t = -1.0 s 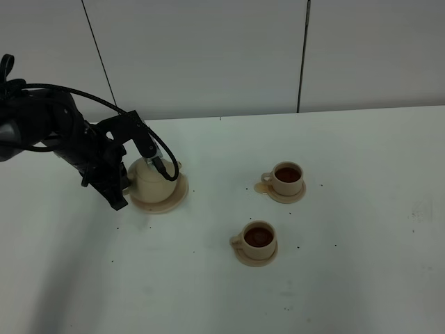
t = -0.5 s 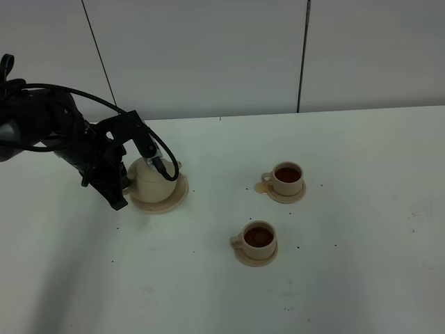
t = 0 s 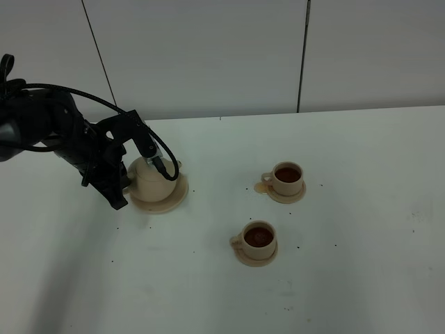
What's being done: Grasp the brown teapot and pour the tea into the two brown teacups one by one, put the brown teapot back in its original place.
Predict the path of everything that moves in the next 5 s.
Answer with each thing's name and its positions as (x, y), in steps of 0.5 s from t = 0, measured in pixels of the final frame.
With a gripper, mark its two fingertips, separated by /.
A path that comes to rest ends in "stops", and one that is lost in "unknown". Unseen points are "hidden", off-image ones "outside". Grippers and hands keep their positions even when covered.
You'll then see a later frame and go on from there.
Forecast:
black robot gripper: (127, 196)/(124, 188) (127, 198)/(125, 190) (127, 200)/(125, 191) (127, 199)/(125, 191) (127, 199)/(125, 191) (127, 201)/(125, 192) (127, 203)/(125, 191) (127, 204)/(126, 190) (128, 203)/(128, 189) (123, 197)/(125, 183) (109, 180)/(112, 166)

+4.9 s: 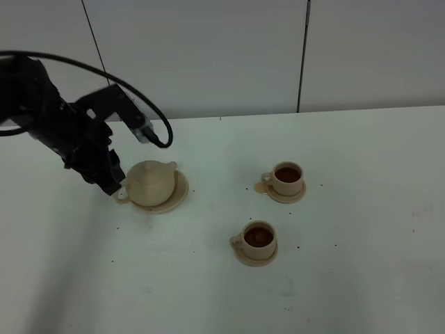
black robot gripper: (117, 190)/(120, 177) (83, 146)/(88, 131) (35, 186)/(33, 155) (17, 294)/(3, 252) outside outside outside outside outside outside outside

